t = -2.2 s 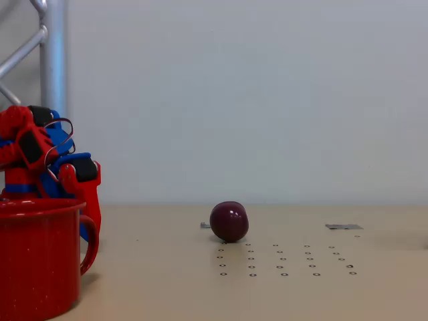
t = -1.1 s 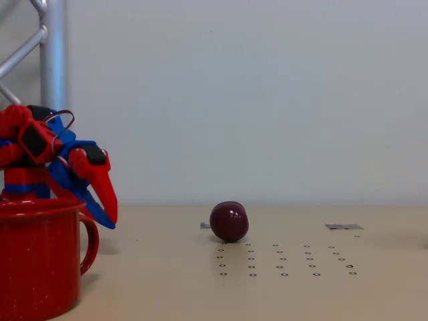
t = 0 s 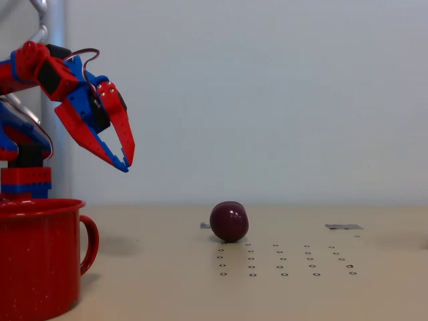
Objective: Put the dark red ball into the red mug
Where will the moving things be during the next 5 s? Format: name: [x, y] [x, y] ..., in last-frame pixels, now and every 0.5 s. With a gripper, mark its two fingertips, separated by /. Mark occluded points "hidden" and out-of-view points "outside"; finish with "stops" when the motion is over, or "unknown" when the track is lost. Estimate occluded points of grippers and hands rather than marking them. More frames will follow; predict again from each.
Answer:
dark red ball: [229, 221] [229, 221] [229, 221] [229, 221] [229, 221] [228, 222] [227, 222] [220, 224] [216, 225] [198, 226] [165, 229]
gripper: [130, 170]/[130, 170] [159, 195]/[174, 186] [176, 204]/[212, 185] [230, 174]/[238, 167] [218, 190]/[219, 186] [228, 205]/[228, 199] [225, 218]/[228, 210] [226, 230]/[233, 219] [236, 236]/[240, 227] [225, 239]/[235, 228] [192, 246]/[211, 235]

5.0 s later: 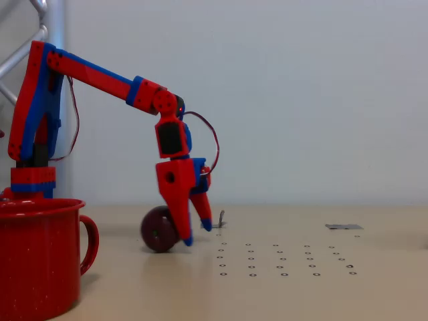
dark red ball: [163, 229] [107, 230] [72, 229] [75, 234] [85, 239] [96, 240] [92, 238] [87, 239] [83, 240] [86, 242] [99, 246]
gripper: [189, 246]/[209, 234] [156, 228]/[187, 220] [120, 181]/[157, 179] [67, 192]/[104, 188] [73, 216]/[108, 209] [69, 218]/[113, 212] [65, 225]/[113, 219] [63, 231]/[115, 224] [56, 246]/[111, 235] [58, 247]/[104, 238] [57, 243]/[113, 233]

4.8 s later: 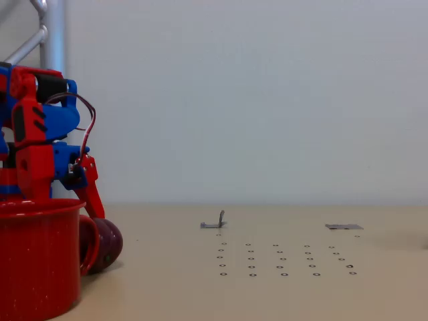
dark red ball: [94, 246] [106, 246] [95, 251] [88, 250] [82, 250] [79, 251] [80, 252] [87, 251] [91, 251] stops
gripper: [58, 247]/[102, 239] [65, 240]/[125, 230] [65, 252]/[127, 241] [63, 256]/[115, 247] [60, 253]/[120, 242] [48, 255]/[107, 246] [44, 257]/[97, 248] [74, 231]/[114, 225] [106, 179]/[128, 176] [115, 178]/[116, 177] [104, 234]/[104, 234]

